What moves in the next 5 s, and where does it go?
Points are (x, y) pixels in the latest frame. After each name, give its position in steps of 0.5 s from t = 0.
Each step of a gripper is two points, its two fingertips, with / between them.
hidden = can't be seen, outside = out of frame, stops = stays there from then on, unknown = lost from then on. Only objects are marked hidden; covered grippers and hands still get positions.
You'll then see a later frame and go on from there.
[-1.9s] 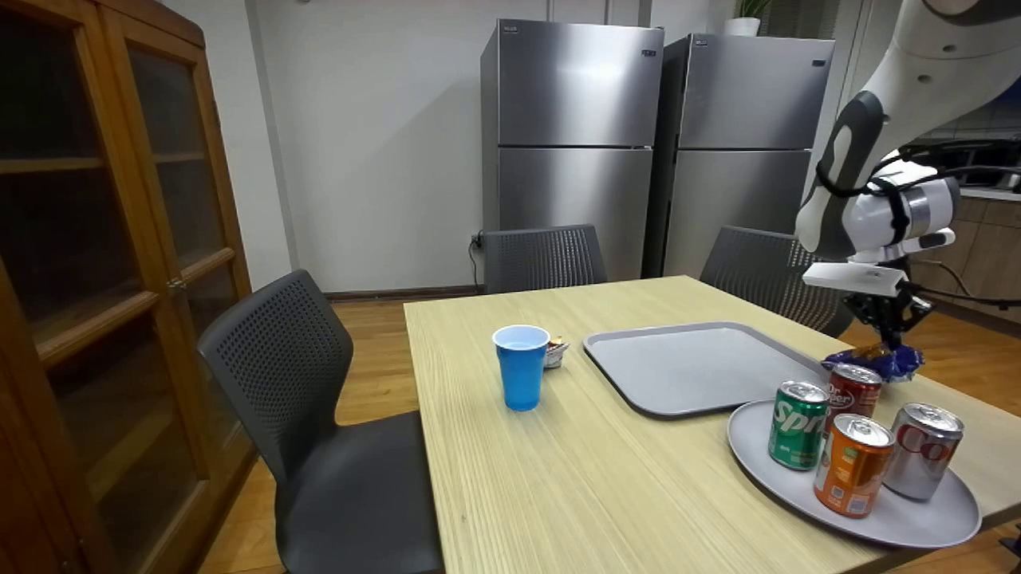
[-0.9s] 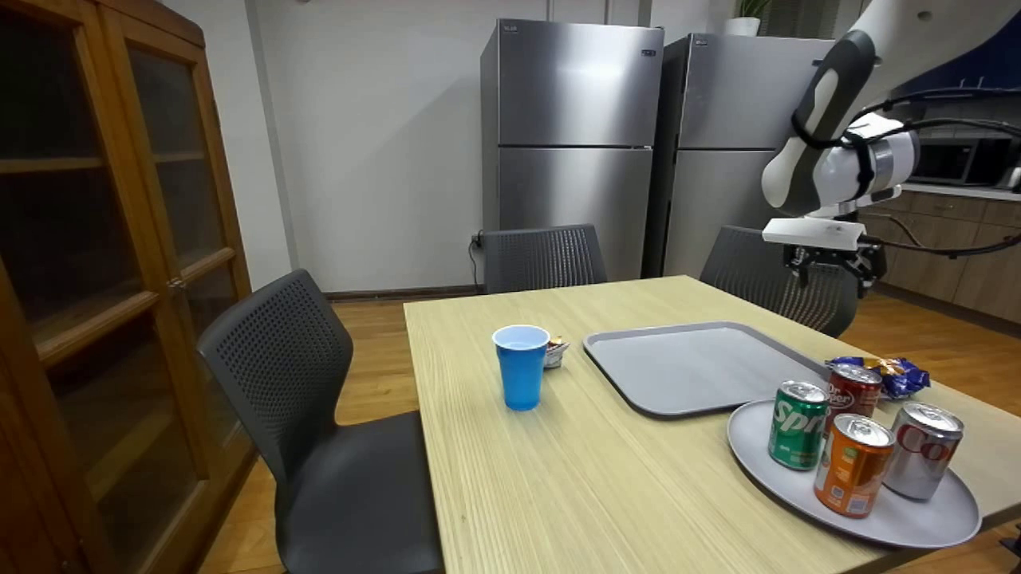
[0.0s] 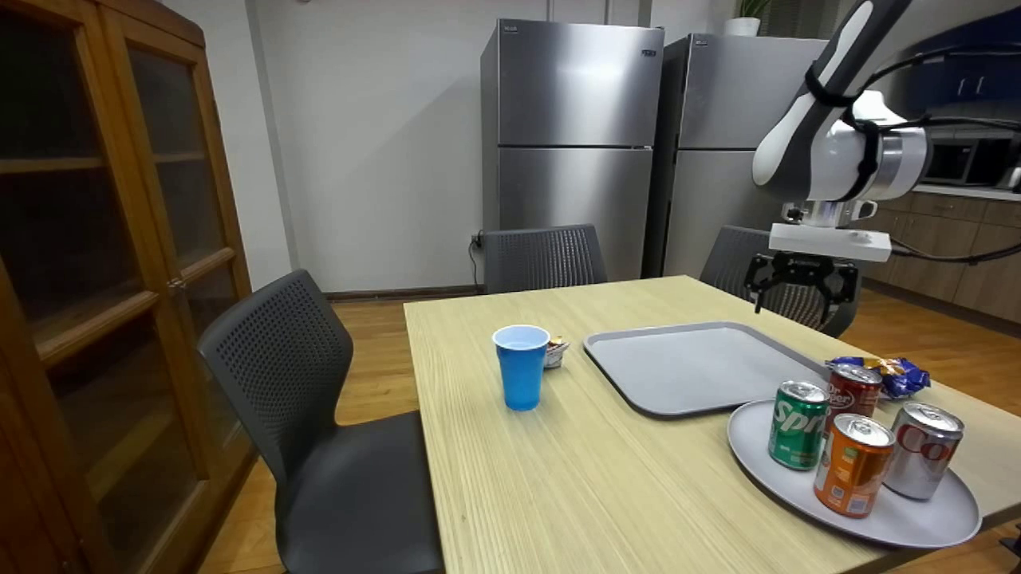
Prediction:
gripper: (820, 322)/(761, 314) (846, 338)/(783, 332) (890, 351)/(820, 348) (923, 367)/(848, 365) (927, 381)/(849, 378) (927, 389)/(850, 386) (917, 391)/(842, 388) (899, 382)/(829, 381) (890, 382)/(822, 381) stops

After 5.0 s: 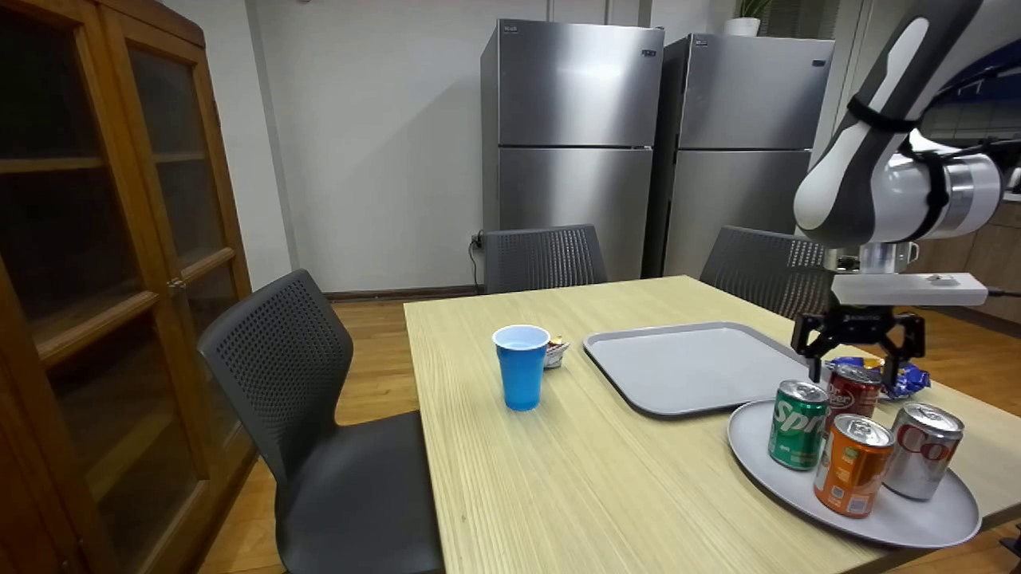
red Dr Pepper can: (847, 405) (846, 405) (845, 405) (841, 400) (818, 368) (762, 342) (711, 326) (670, 320) (649, 324) (643, 327) (640, 330)
gripper: (886, 383)/(819, 382) (883, 384)/(815, 383) (871, 391)/(825, 390) (867, 388)/(822, 388) (841, 358)/(799, 359) (784, 329)/(747, 330) (727, 312)/(695, 313) (685, 309)/(656, 311) (662, 313)/(634, 315) (657, 317)/(630, 320) (658, 309)/(620, 313)

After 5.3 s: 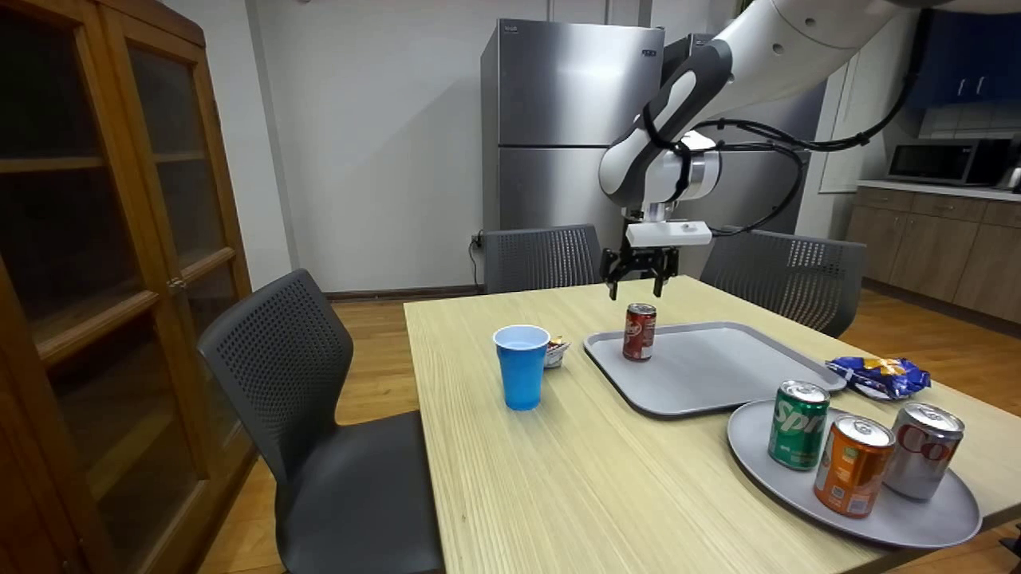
gripper: (655, 296)/(615, 300) (655, 276)/(614, 281) (672, 269)/(630, 274) (699, 272)/(654, 277) (725, 288)/(677, 294) (755, 312)/(705, 320) (778, 345)/(725, 354) (807, 374)/(749, 383) (827, 396)/(766, 404) stops

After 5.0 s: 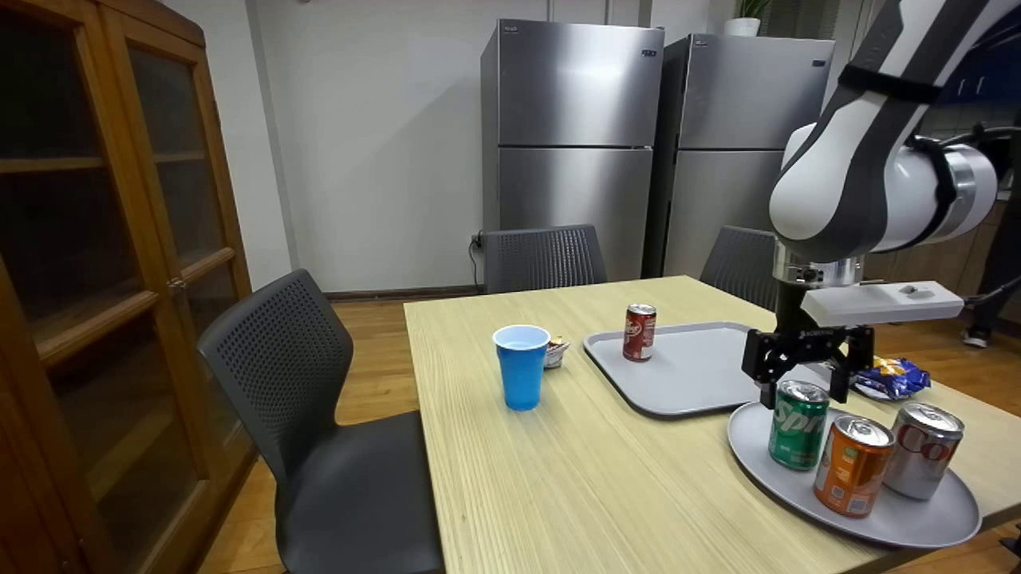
green Sprite can: (798, 424) (798, 424) (797, 423) (792, 408) (777, 372) (760, 351) (742, 333) (722, 327) (707, 325) (696, 324) (691, 327)
gripper: (834, 399)/(772, 407) (832, 397)/(770, 405) (820, 402)/(778, 407) (818, 387)/(778, 393) (800, 349)/(763, 356) (786, 325)/(751, 330) (764, 319)/(730, 321) (741, 314)/(710, 316) (725, 312)/(696, 314) (714, 311)/(686, 313) (712, 306)/(675, 309)

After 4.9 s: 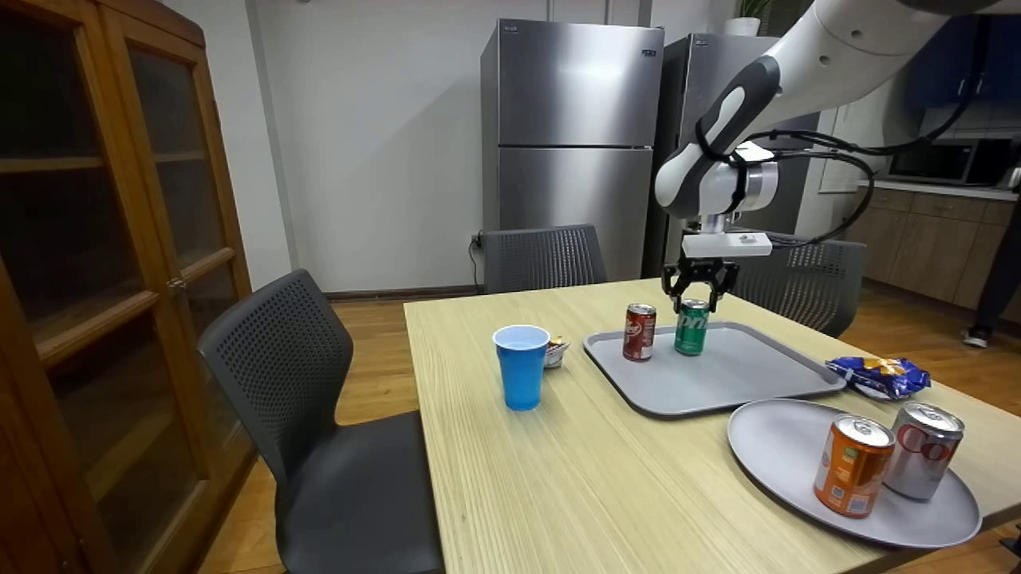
gripper: (711, 311)/(679, 313) (711, 293)/(669, 295) (709, 282)/(668, 284) (723, 278)/(681, 282) (739, 282)/(695, 286) (754, 294)/(707, 299) (780, 309)/(730, 318) (811, 339)/(756, 349) (842, 383)/(781, 393) (869, 416)/(801, 425) (895, 436)/(820, 445)

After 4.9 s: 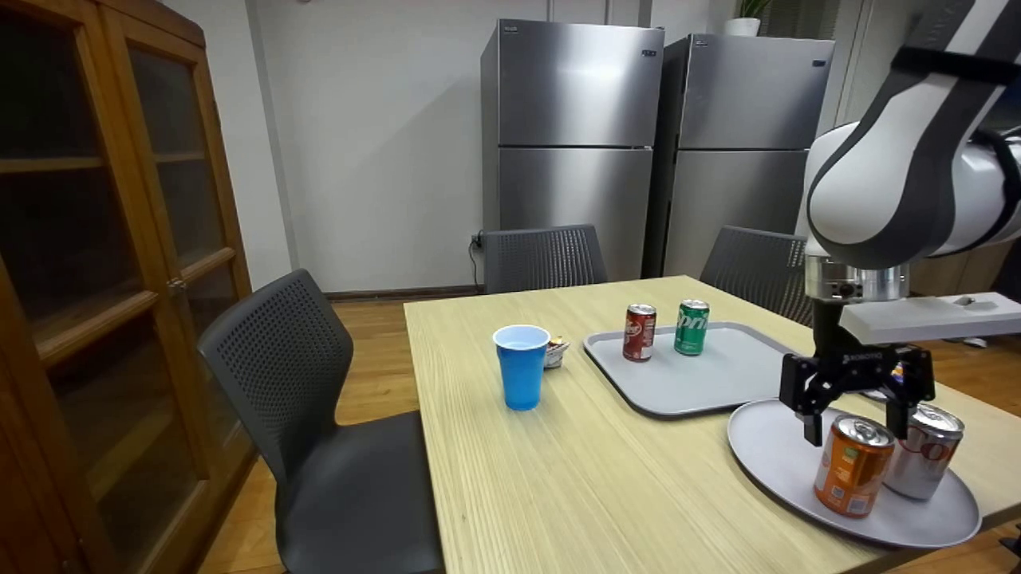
orange soda can: (853, 466) (857, 466) (858, 462) (840, 424) (806, 379) (765, 353) (723, 349) (701, 352) (694, 356) stops
gripper: (891, 434)/(818, 443) (899, 448)/(841, 454) (897, 445)/(846, 452) (880, 408)/(834, 418) (841, 364)/(799, 373) (795, 339)/(757, 346) (750, 337)/(716, 343) (724, 340)/(693, 346) (720, 330)/(679, 339) (723, 317)/(679, 326) (749, 315)/(704, 324)

